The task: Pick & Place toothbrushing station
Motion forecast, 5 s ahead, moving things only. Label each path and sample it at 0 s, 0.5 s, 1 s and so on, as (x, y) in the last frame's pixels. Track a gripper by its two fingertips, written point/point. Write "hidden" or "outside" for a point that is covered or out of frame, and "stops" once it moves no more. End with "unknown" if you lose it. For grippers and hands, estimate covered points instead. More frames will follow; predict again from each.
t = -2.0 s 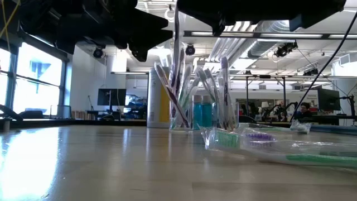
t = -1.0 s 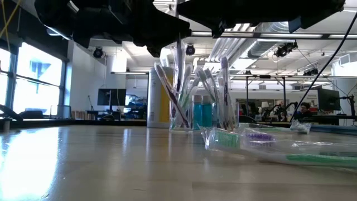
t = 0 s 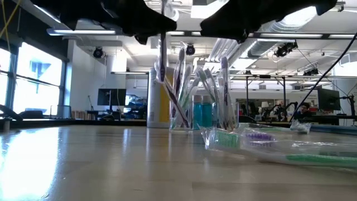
wrapped purple toothbrush: (162, 38) (168, 58) (171, 69) (172, 76) (173, 84) (173, 89) (177, 90) (181, 93) (180, 95) (176, 95) (175, 95)
robot's left gripper: (177, 28)/(176, 27) (176, 44)/(176, 43) (179, 57)/(180, 57) (180, 68)/(180, 68) (183, 77)/(183, 77) (182, 83)/(182, 83) (188, 83)/(188, 83) (191, 91)/(191, 91) (189, 94)/(191, 94) (189, 84)/(193, 82) (185, 67)/(189, 64)
robot's right gripper: (201, 26)/(201, 33) (206, 25)/(205, 31) (205, 27)/(205, 33) (205, 27)/(204, 34) (205, 28)/(204, 34) (205, 28)/(204, 34) (205, 28)/(204, 34) (205, 28)/(204, 34) (205, 29)/(205, 35) stops

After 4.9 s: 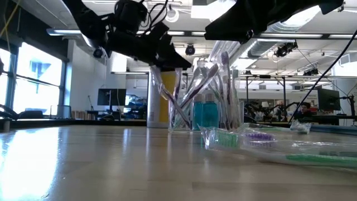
wrapped green toothbrush: (286, 152) (286, 152) (286, 152) (286, 152) (286, 152) (286, 152) (290, 151) (298, 149) (278, 114) (234, 74) (201, 61)
robot's left gripper: (187, 69)/(191, 67) (172, 35)/(172, 30) (148, 23)/(128, 15) (171, 51)/(146, 42) (187, 87)/(170, 83) (225, 114)/(213, 116) (232, 153)/(228, 159) (248, 167)/(248, 170) (203, 121)/(201, 121) (161, 6)/(160, 4) (157, 35)/(156, 35)
robot's right gripper: (206, 32)/(205, 37) (208, 35)/(207, 40) (206, 31)/(205, 37) (206, 30)/(205, 35) (214, 26)/(209, 33) (239, 12)/(227, 23) (275, 10)/(255, 22) (287, 14)/(264, 25) (289, 20)/(265, 30) (308, 13)/(279, 25) (326, 7)/(294, 23)

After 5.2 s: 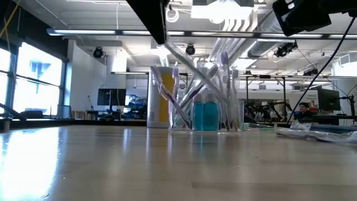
wrapped green toothbrush: (197, 73) (192, 68) (190, 74) (185, 75) (179, 77) (174, 89) (176, 95) (179, 99) (183, 94) (188, 90) (188, 89)
robot's left gripper: (161, 44)/(160, 44) (161, 37)/(159, 37) (165, 46)/(164, 47) (158, 46)/(156, 47) (158, 48)/(156, 49) (159, 60)/(156, 61) (165, 65)/(162, 66) (167, 77)/(164, 78) (177, 74)/(169, 77) (194, 43)/(184, 50) (170, 17)/(162, 15)
robot's right gripper: (324, 10)/(294, 24) outside/(314, 21) outside/(338, 4) outside/(349, 2) outside/(349, 5) outside/(343, 8) outside/(339, 10) outside/(339, 12) outside/(338, 15) outside/(339, 20) outside/(353, 25)

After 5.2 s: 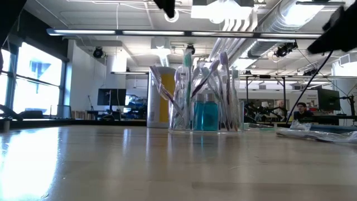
wrapped purple toothbrush: (168, 97) (168, 97) (168, 97) (168, 97) (168, 97) (168, 97) (169, 97) (169, 96) (169, 88) (167, 84) (165, 85)
wrapped blue toothbrush: (326, 129) (326, 129) (326, 129) (326, 129) (326, 129) (320, 129) (312, 118) (281, 79) (264, 59) (255, 49) (247, 47)
robot's left gripper: (170, 18)/(161, 10) (128, 50)/(118, 44) (139, 68)/(135, 66) (144, 74)/(140, 73) (153, 63)/(149, 63) (160, 58)/(157, 58) (167, 77)/(163, 78) (167, 77)/(164, 74) (174, 58)/(171, 50) (175, 57)/(176, 54) (181, 29)/(183, 25)
robot's right gripper: (324, 43)/(312, 52) (324, 108)/(333, 107) (299, 101)/(311, 101) (299, 117)/(311, 117) (304, 136)/(316, 134) (309, 133)/(311, 133) (305, 119)/(306, 118) (274, 78)/(274, 78) (252, 44)/(253, 44) (249, 41)/(250, 42) (244, 39)/(244, 39)

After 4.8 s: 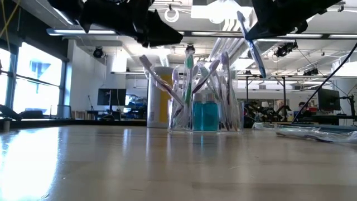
wrapped blue toothbrush: (252, 45) (239, 50) (227, 50) (228, 74) (228, 91) stops
robot's left gripper: (181, 41)/(182, 37) (166, 23)/(167, 19) (143, 38)/(144, 33) (133, 50)/(135, 44) (114, 62)/(116, 56) (113, 75)/(116, 68) (118, 75)/(123, 66) (141, 75)/(147, 71) (163, 72)/(171, 71) (164, 73)/(169, 73) (175, 66)/(175, 66)
robot's right gripper: (246, 38)/(247, 38) (235, 43)/(235, 43) (221, 43)/(221, 43) (225, 68)/(226, 68) (226, 87)/(227, 88) (226, 85)/(229, 85) (229, 74)/(236, 73) (233, 73)/(240, 71) (235, 71)/(242, 70) (236, 71)/(243, 69) (238, 71)/(245, 69)

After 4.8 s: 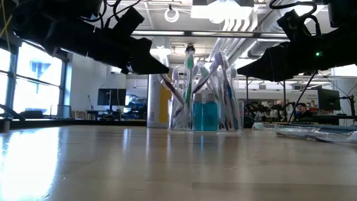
wrapped purple toothbrush: (168, 84) (172, 87) (176, 90) (178, 92) (173, 92) (169, 93) stops
robot's left gripper: (167, 70)/(168, 70) (183, 68)/(184, 68) (184, 73)/(184, 72) (183, 74)/(184, 74) (185, 72)/(189, 69) (194, 46)/(200, 42) (178, 15)/(182, 11) (140, 8)/(142, 2) (129, 14)/(129, 11) (128, 15)/(127, 12) (130, 23)/(129, 20)
robot's right gripper: (238, 71)/(245, 69) (240, 71)/(247, 69) (241, 71)/(248, 69) (241, 71)/(248, 69) (241, 71)/(248, 69) (244, 69)/(251, 67) (278, 31)/(283, 37) outside outside (247, 24)/(248, 39) (323, 107)/(328, 108)

